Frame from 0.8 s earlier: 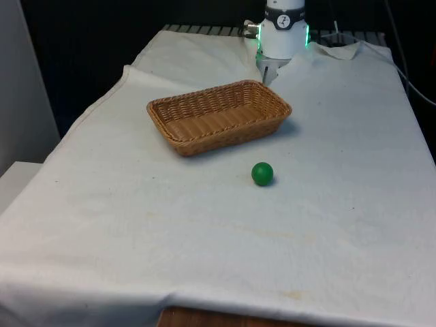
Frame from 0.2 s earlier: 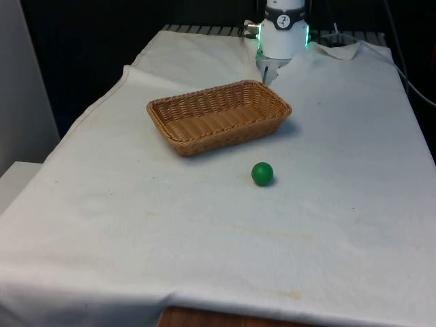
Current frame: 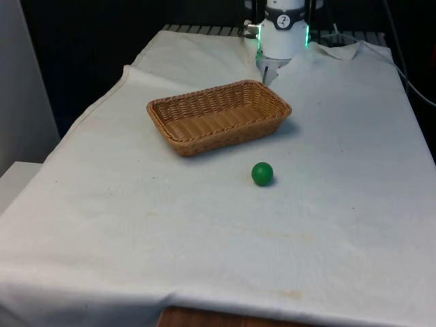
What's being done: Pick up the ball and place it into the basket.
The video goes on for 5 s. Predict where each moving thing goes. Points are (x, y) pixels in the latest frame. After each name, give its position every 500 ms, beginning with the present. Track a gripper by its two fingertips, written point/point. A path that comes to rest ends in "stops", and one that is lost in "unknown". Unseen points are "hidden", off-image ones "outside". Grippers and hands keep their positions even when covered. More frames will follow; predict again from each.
green ball: (262, 174) (262, 174) (262, 174) (262, 174) (262, 174) (262, 174) (262, 174) (266, 174) (267, 166) (264, 146) (258, 120)
black two-finger gripper: (254, 23)/(311, 23) (251, 47)/(307, 47) (244, 82)/(298, 83) (236, 117)/(288, 119) (237, 143)/(288, 146) (240, 164)/(289, 166) (243, 174)/(292, 175) (252, 178)/(282, 179) (254, 172)/(280, 172) (251, 151)/(278, 152) (244, 125)/(272, 125)

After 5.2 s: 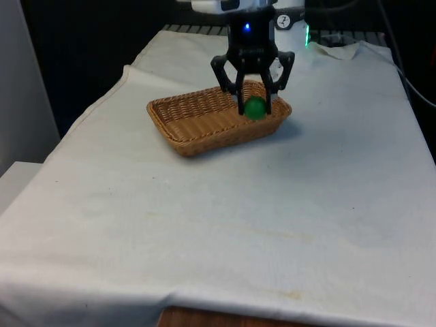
green ball: (255, 108) (246, 80) (244, 70) (244, 69) (243, 77) (241, 96) (243, 112) (255, 115) (266, 115) stops
black two-finger gripper: (241, 114)/(269, 113) (232, 86)/(260, 85) (231, 75)/(257, 73) (231, 75)/(256, 73) (231, 83)/(254, 81) (230, 100)/(252, 100) (229, 112)/(253, 114) (224, 105)/(262, 108) (225, 96)/(267, 98) (234, 80)/(279, 80) (247, 70)/(295, 68)

